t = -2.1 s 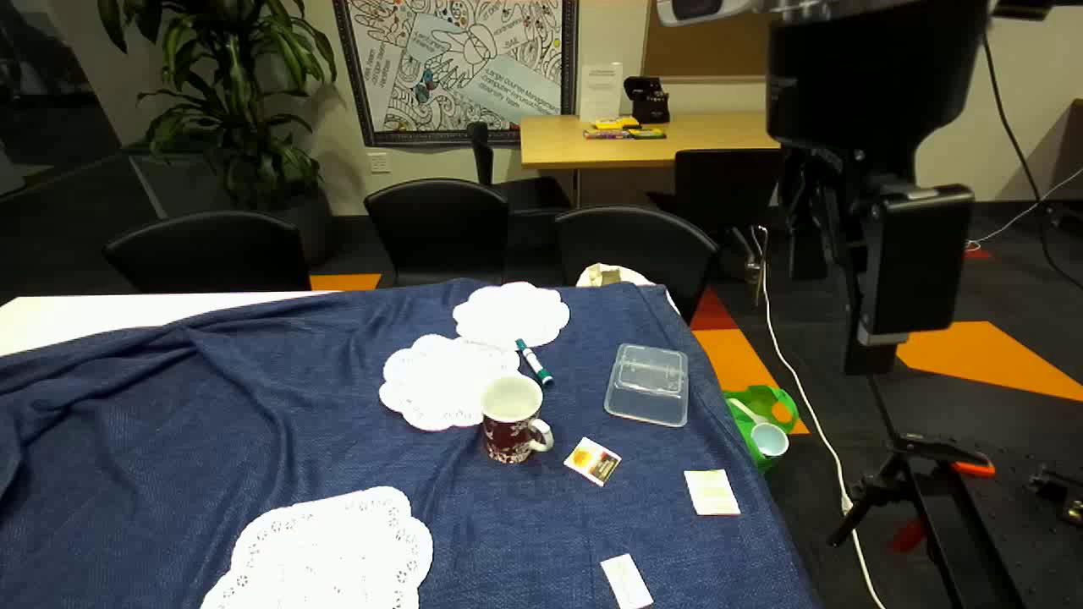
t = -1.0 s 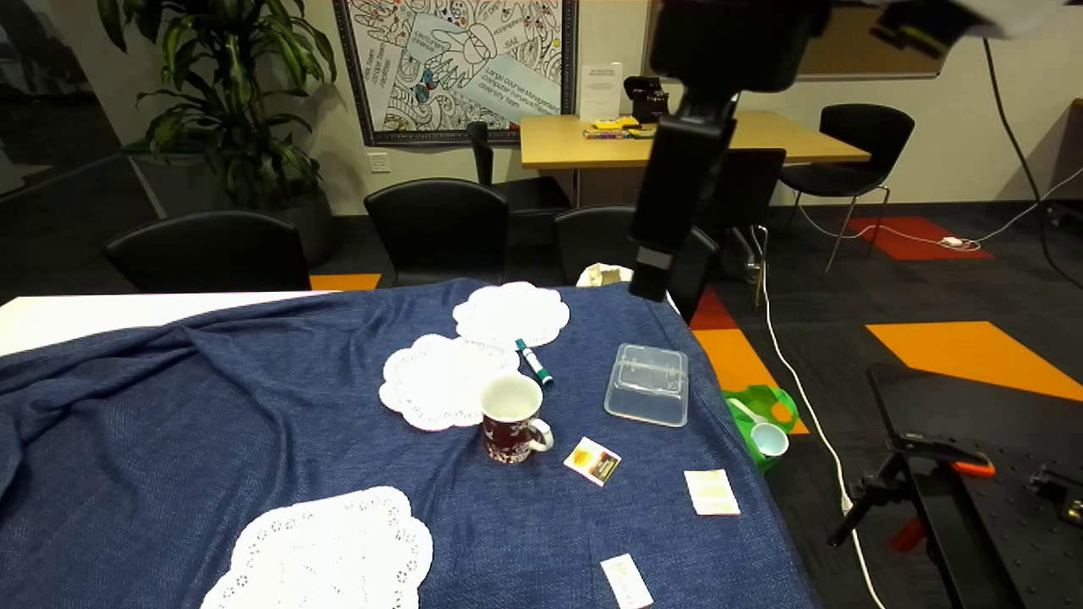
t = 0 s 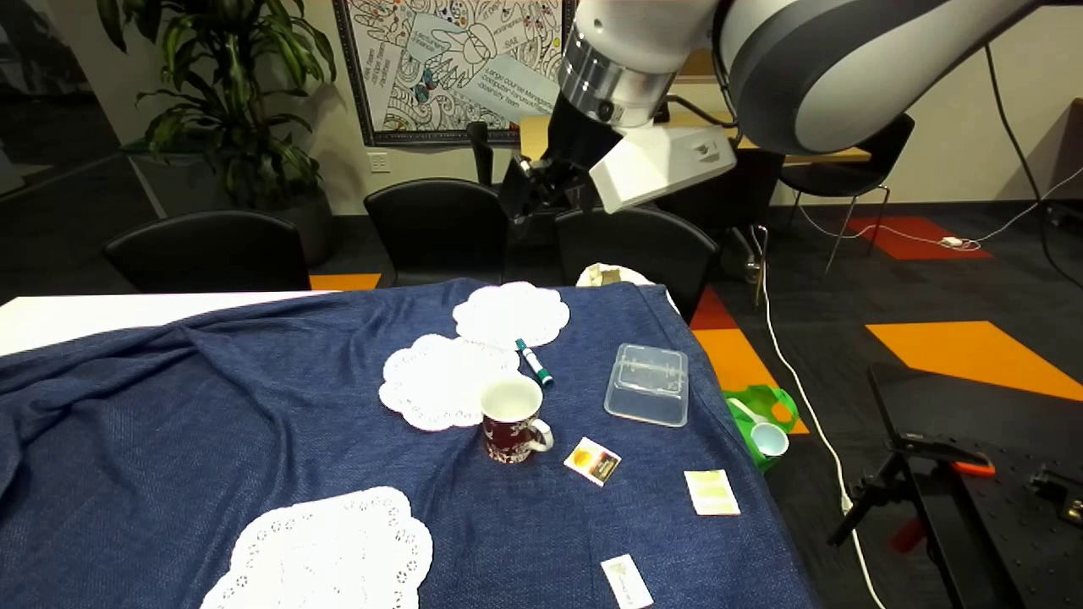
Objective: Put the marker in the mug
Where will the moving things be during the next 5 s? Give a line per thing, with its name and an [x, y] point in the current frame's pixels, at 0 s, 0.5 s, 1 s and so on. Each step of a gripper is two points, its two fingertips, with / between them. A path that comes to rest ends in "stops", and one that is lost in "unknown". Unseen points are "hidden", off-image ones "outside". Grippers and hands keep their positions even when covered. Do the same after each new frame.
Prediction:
gripper: [578, 207]/[518, 228] [578, 245]/[521, 263] [580, 271]/[527, 284] [580, 279]/[530, 291] [573, 283]/[522, 292] [566, 305]/[518, 314] [560, 324]/[516, 335] [557, 336]/[518, 347] [558, 343]/[526, 352] [554, 349]/[531, 356] [543, 354]/[535, 356]

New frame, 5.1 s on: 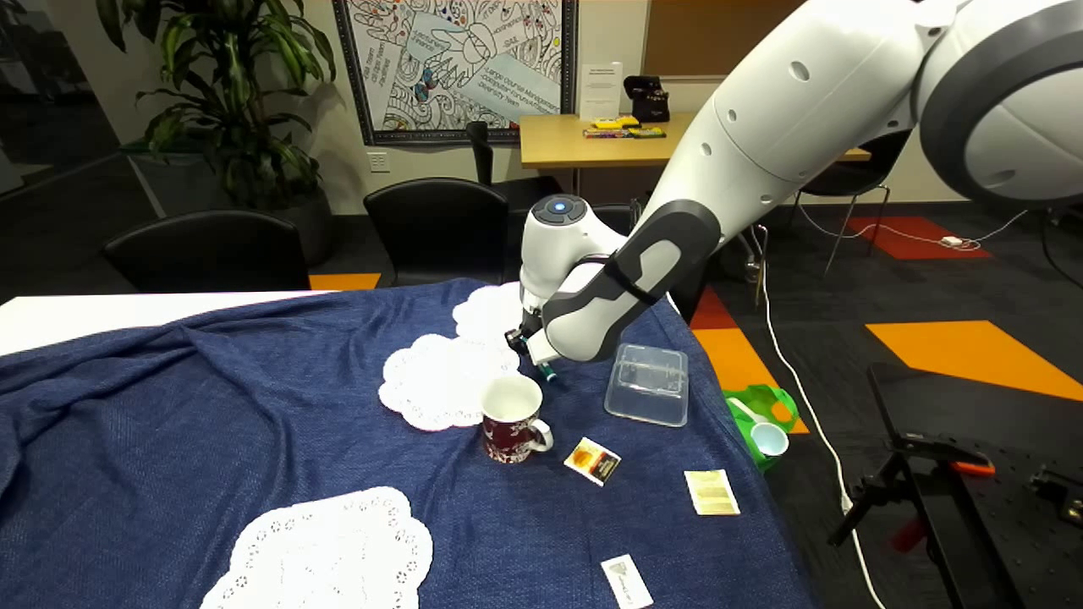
green and white marker: [536, 359] [528, 337] [535, 315] [536, 313] [538, 311] [541, 315] [530, 325] [508, 319] [480, 317] [475, 324] [467, 318]
gripper: [543, 353]/[534, 356] [533, 331]/[524, 334] [536, 307]/[527, 311] [541, 290]/[532, 295] [539, 302]/[530, 308] [544, 304]/[534, 311] [533, 317]/[525, 323] [510, 311]/[505, 317] [482, 312]/[480, 317] [479, 318]/[479, 323] [472, 313]/[475, 319]

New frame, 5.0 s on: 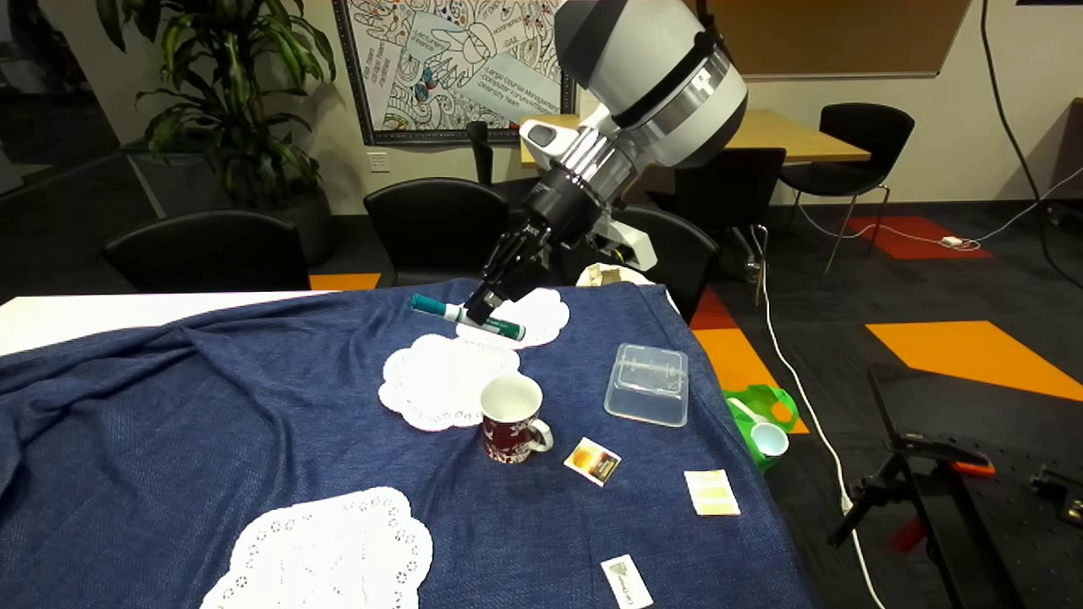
green and white marker: [467, 318] [486, 308] [503, 311] [506, 317] [507, 325] [507, 340] [506, 351] [507, 355] [507, 358] [508, 382] [511, 414]
gripper: [472, 313]/[475, 319] [492, 305]/[499, 310] [506, 311]/[512, 316] [506, 314]/[512, 319] [518, 326]/[526, 331] [513, 340]/[520, 345] [508, 349]/[515, 354] [511, 350]/[520, 356] [511, 356]/[520, 362] [505, 361]/[513, 367] [496, 356]/[521, 373]

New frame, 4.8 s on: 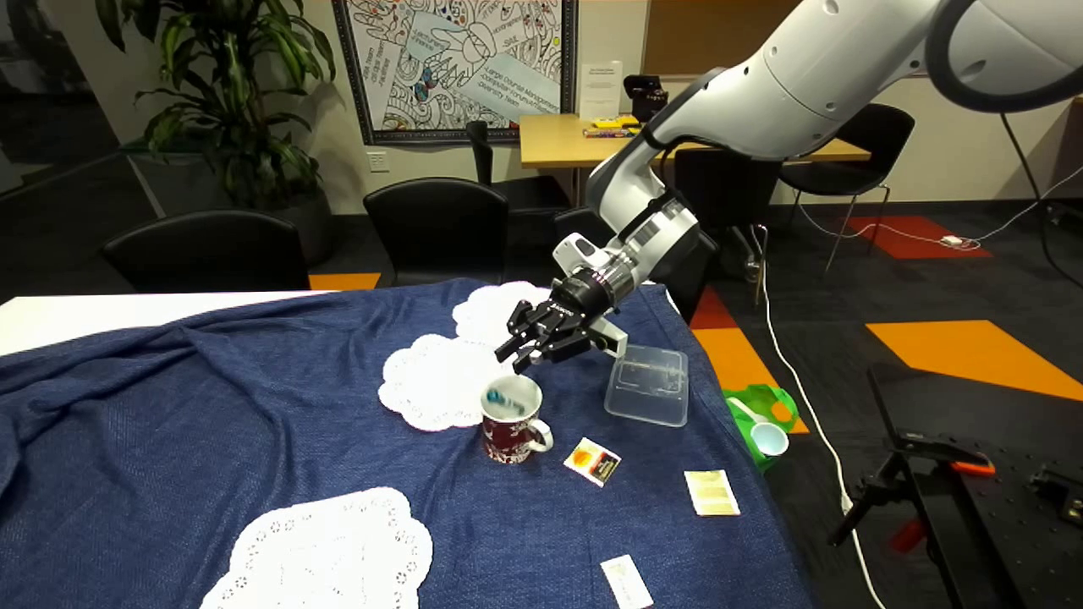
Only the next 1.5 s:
gripper: [500, 360]/[515, 370] [494, 349]/[532, 375] [491, 321]/[539, 349] [493, 281]/[551, 310]

